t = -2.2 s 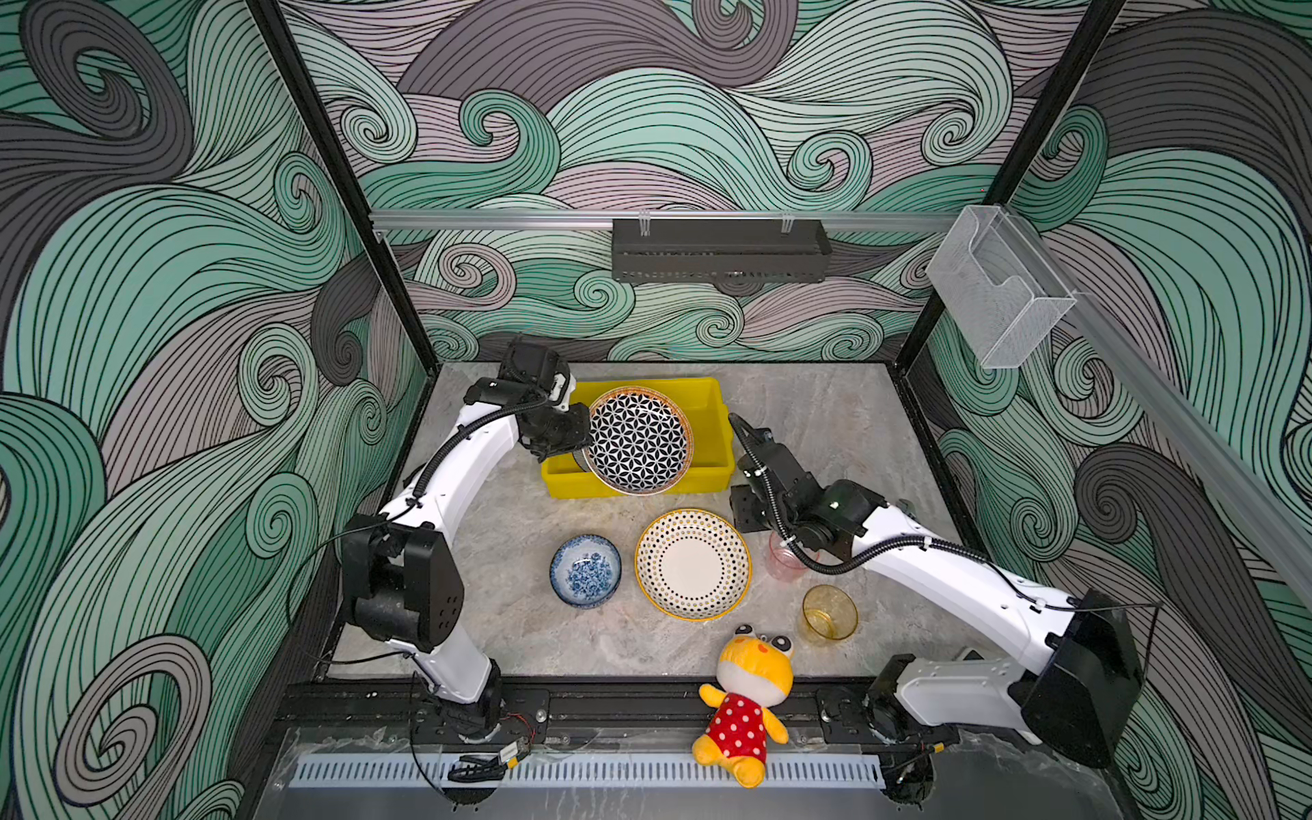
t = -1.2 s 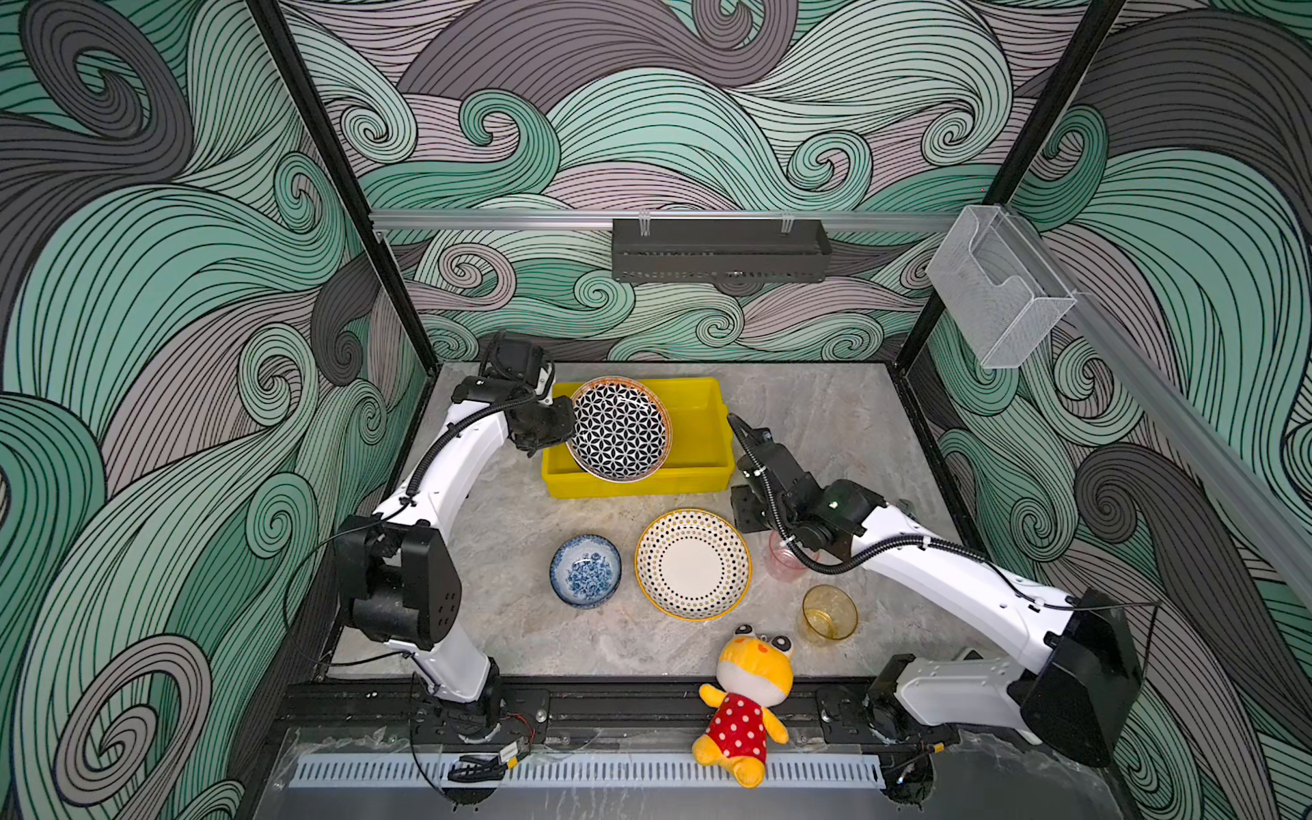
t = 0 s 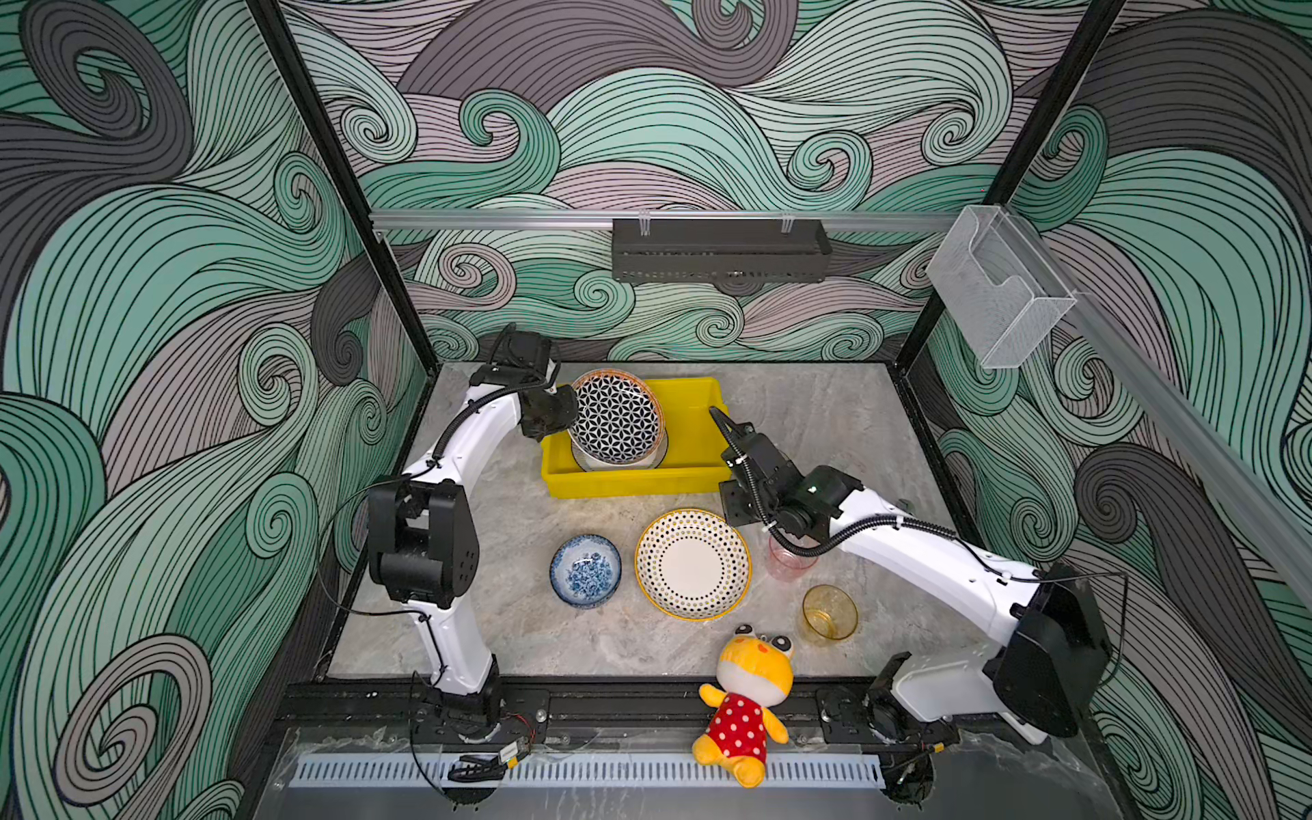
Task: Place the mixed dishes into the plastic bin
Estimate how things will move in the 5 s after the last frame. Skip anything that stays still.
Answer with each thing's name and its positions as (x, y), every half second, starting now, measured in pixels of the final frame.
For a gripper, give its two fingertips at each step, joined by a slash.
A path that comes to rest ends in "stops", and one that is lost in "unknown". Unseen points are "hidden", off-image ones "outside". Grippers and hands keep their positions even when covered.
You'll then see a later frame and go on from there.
robot's left gripper: (570, 421)/(571, 421) (573, 424)/(574, 424) (575, 428)/(576, 428) (577, 434)/(578, 433) (576, 434)/(577, 434) (576, 439)/(576, 439) (575, 444)/(576, 443) (574, 447)/(576, 447) (573, 453)/(577, 451) stops

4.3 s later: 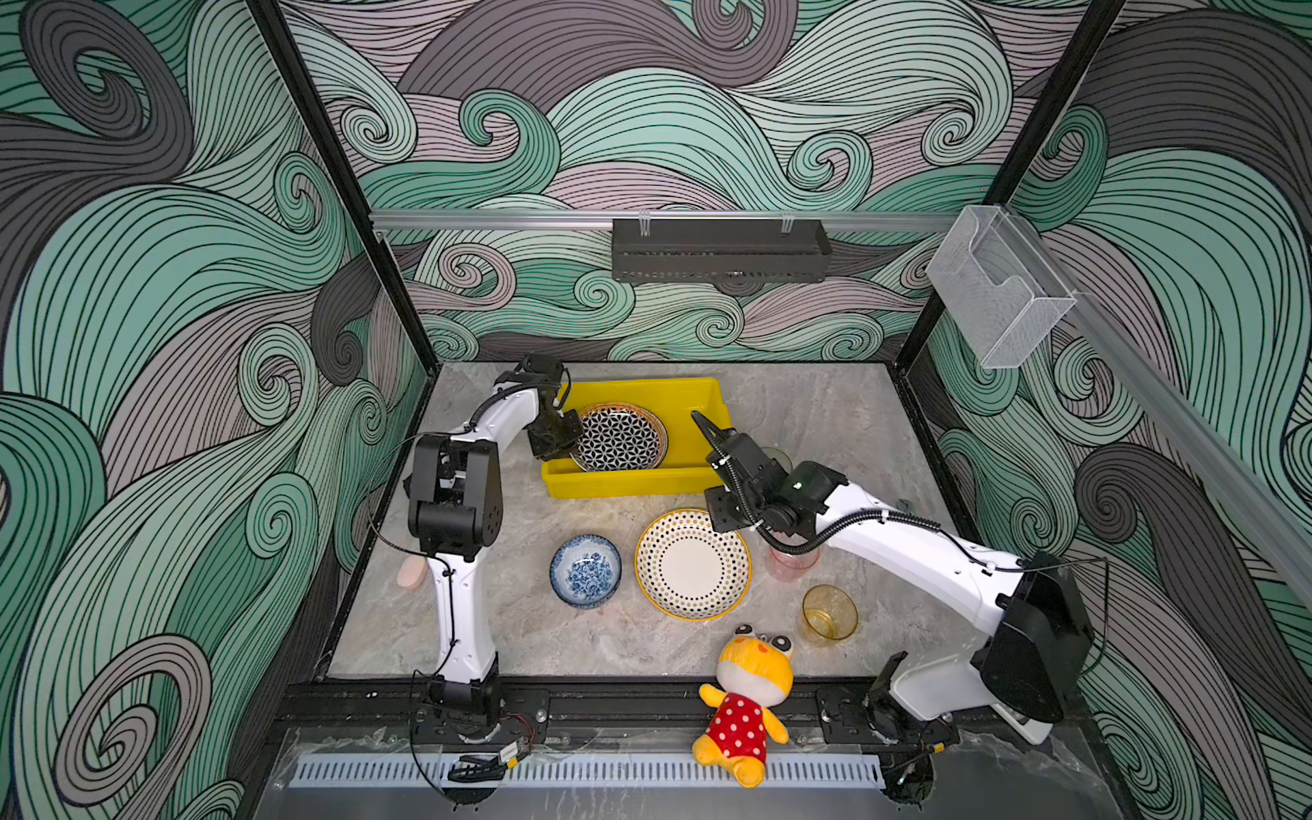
robot's left gripper: (574, 456)/(578, 454) (574, 458)/(579, 456) (576, 459)/(582, 456) (574, 448)/(581, 446) (578, 430)/(586, 427) (601, 458)/(609, 457) (613, 480)/(622, 479) (621, 486)/(629, 487) (628, 497)/(637, 498) (631, 506)/(640, 507) (636, 515)/(645, 517)
robot's right gripper: (709, 508)/(737, 502) (710, 511)/(738, 505) (712, 514)/(740, 508) (714, 518)/(743, 512) (720, 529)/(749, 524) (725, 537)/(752, 533) (724, 535)/(748, 531) (728, 535)/(749, 532) (724, 540)/(742, 537) (726, 541)/(738, 539) (724, 542)/(730, 541)

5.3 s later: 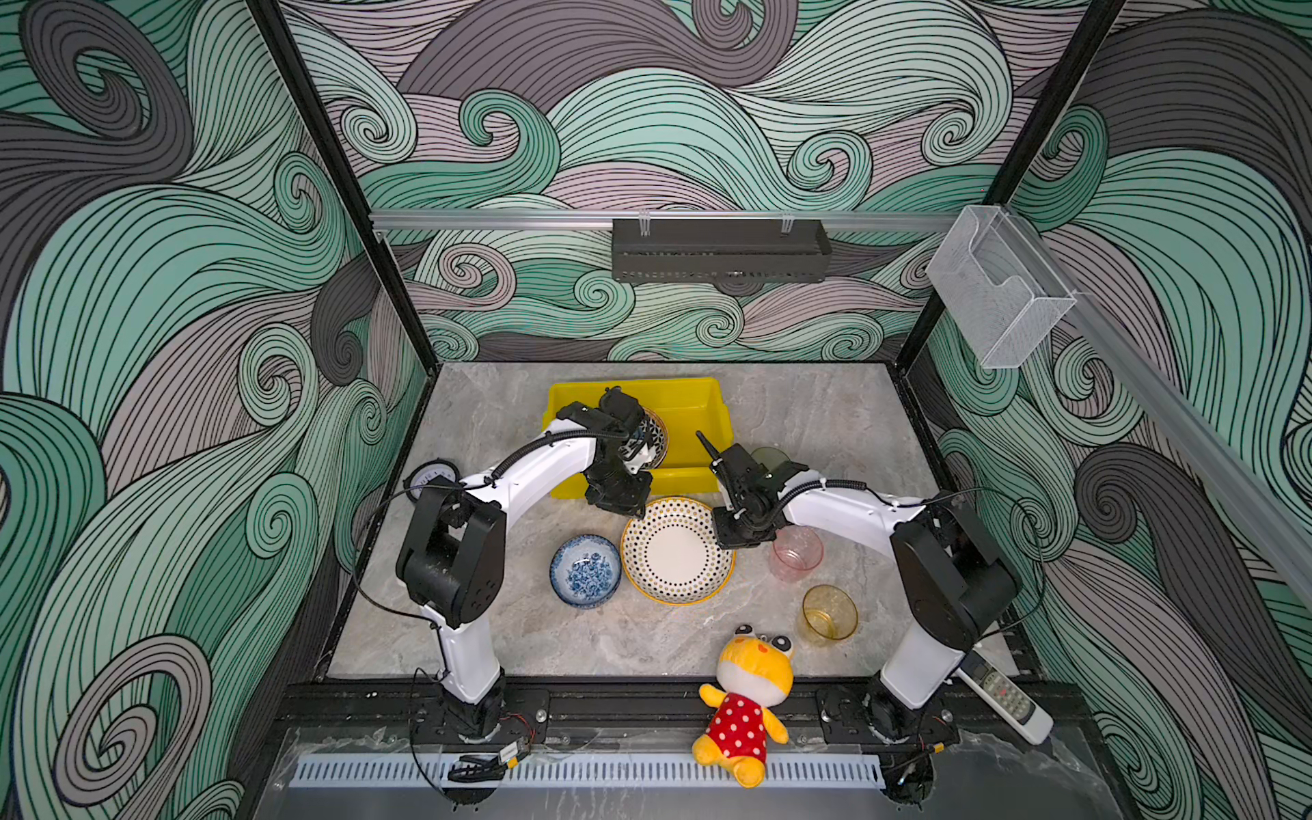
white dotted plate with yellow rim: (679, 549) (680, 548) (684, 545) (691, 544) (701, 545) (708, 540) (711, 532) (713, 523) (715, 515) stops
robot's left gripper: (636, 516)/(645, 518) (635, 511)/(644, 513) (633, 510)/(642, 511) (631, 519)/(644, 520) (635, 516)/(651, 518) (641, 519)/(658, 521) (646, 523)/(664, 525) (660, 525)/(676, 524) (668, 519)/(675, 519) (672, 514)/(677, 514) (672, 509)/(673, 509)
robot's right gripper: (724, 542)/(729, 542) (728, 536)/(731, 536) (733, 530)/(735, 530) (740, 528)/(741, 528) (746, 530)/(748, 529) (754, 524)/(756, 524) (763, 516)/(764, 516) (766, 509)/(767, 509) stops

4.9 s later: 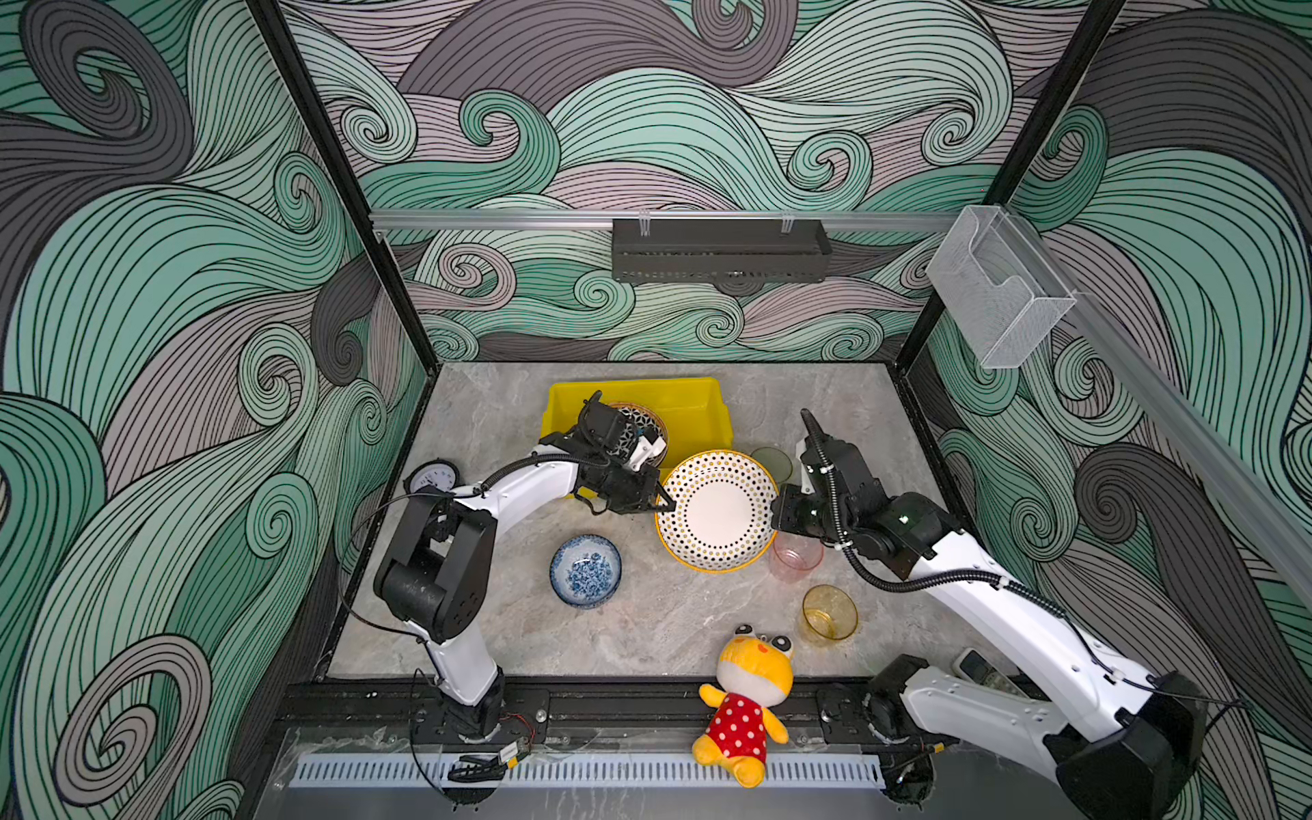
white dotted plate with yellow rim: (718, 508) (709, 504) (697, 498) (675, 486) (656, 462) (640, 449) (624, 433) (616, 422) (615, 425) stops
robot's left gripper: (673, 510)/(674, 510) (663, 504)/(663, 504) (651, 496)/(651, 496) (627, 491)/(628, 491) (608, 465)/(608, 465) (591, 452)/(591, 452) (581, 434)/(581, 434) (570, 435)/(571, 435) (575, 436)/(575, 436) stops
robot's right gripper: (771, 506)/(773, 506) (761, 503)/(766, 505) (748, 496)/(771, 502) (755, 490)/(785, 496) (753, 489)/(785, 493) (749, 488)/(781, 491) (742, 483)/(774, 485) (734, 476)/(766, 478) (725, 473)/(757, 474) stops

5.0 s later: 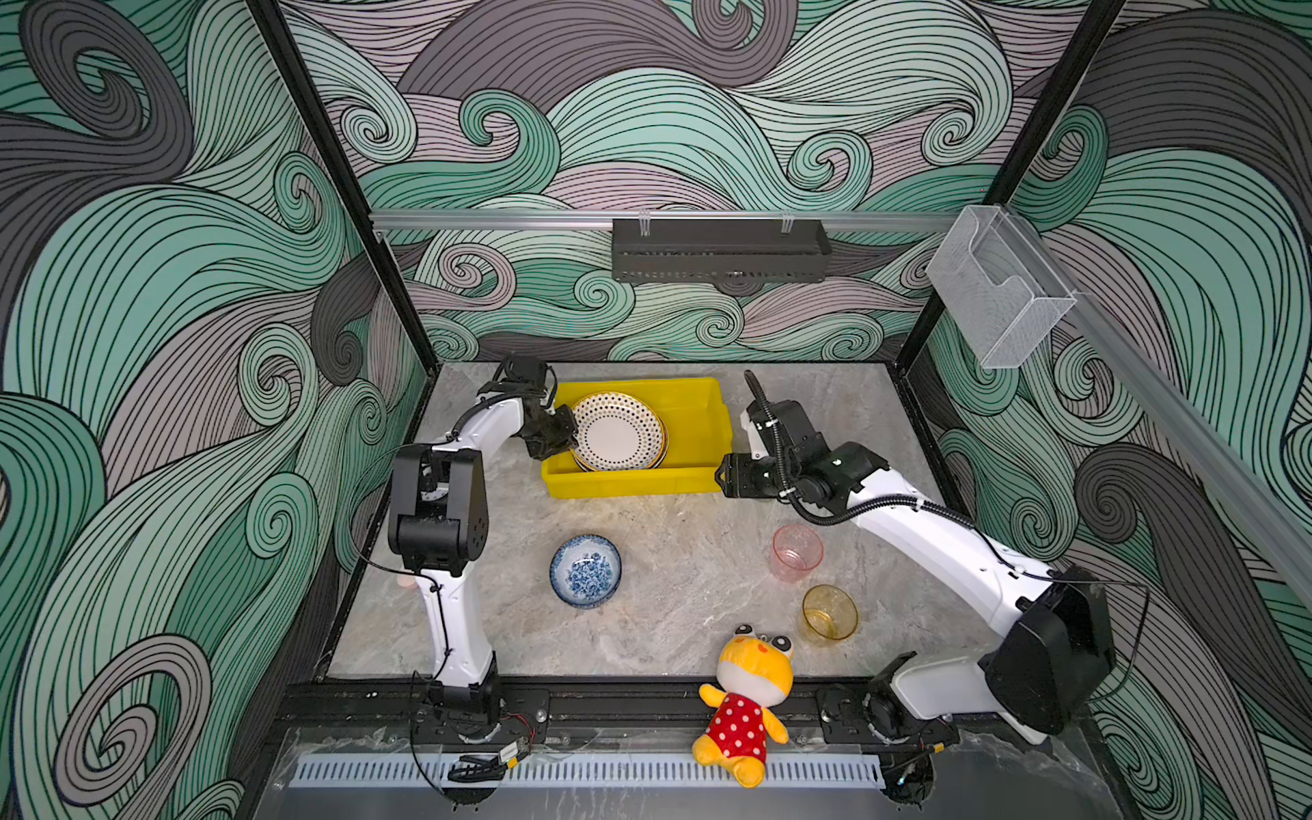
robot's left gripper: (576, 445)/(576, 445) (577, 449)/(578, 449) (576, 448)/(580, 444) (574, 449)/(581, 445) (573, 454)/(580, 449) (569, 449)/(578, 444) (562, 451)/(573, 447) (546, 486)/(559, 483) (541, 523)/(556, 520) (547, 557)/(562, 554) (543, 568)/(559, 564)
robot's right gripper: (716, 477)/(747, 478) (714, 479)/(745, 479) (705, 489)/(735, 488) (700, 492)/(730, 490) (698, 496)/(728, 494) (696, 498)/(727, 495) (695, 500)/(725, 496) (688, 507)/(718, 502) stops

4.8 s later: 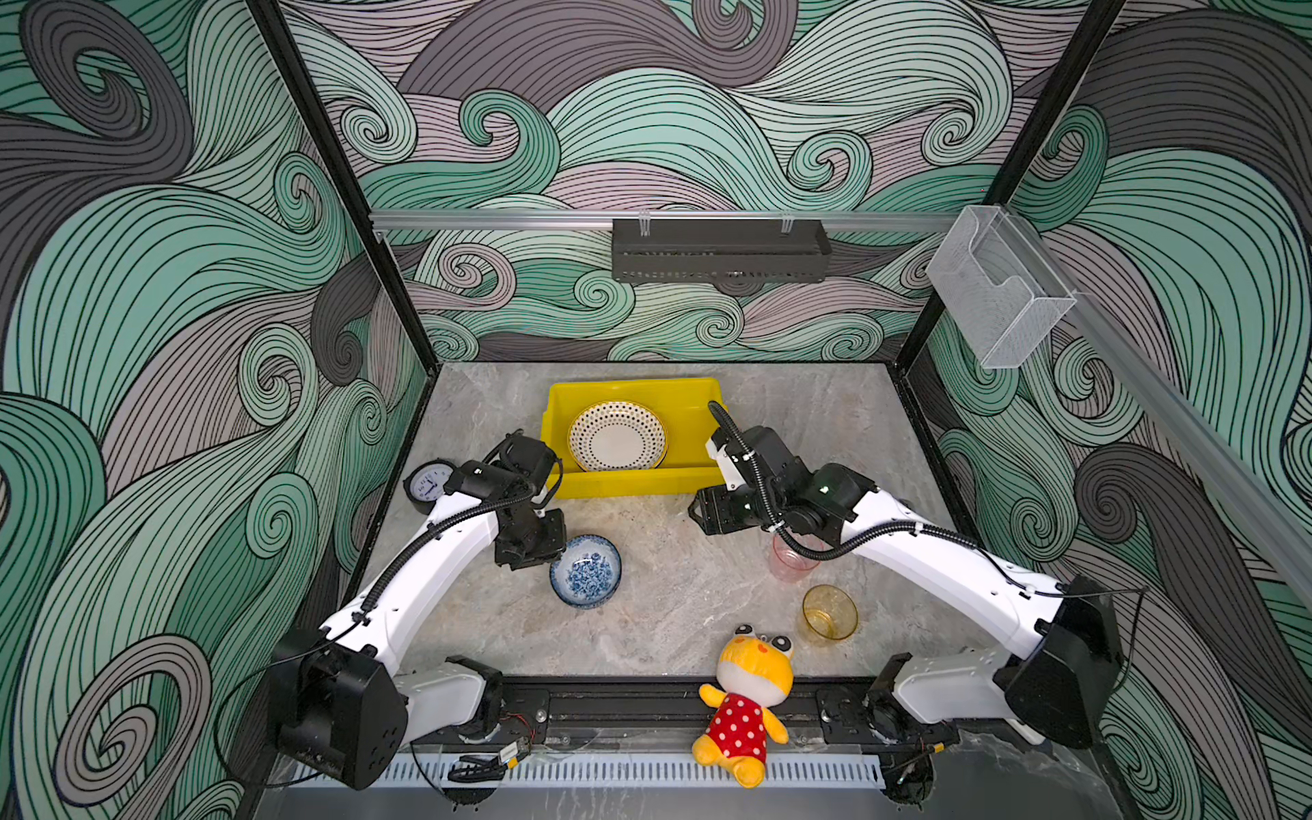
robot's right gripper: (690, 513)/(721, 506) (699, 517)/(731, 509) (700, 516)/(732, 508) (698, 517)/(730, 509) (694, 517)/(725, 509) (680, 525)/(711, 517) (652, 533)/(682, 523) (614, 548)/(642, 537) (610, 562)/(636, 552) (603, 561)/(625, 553) (605, 564)/(622, 558)

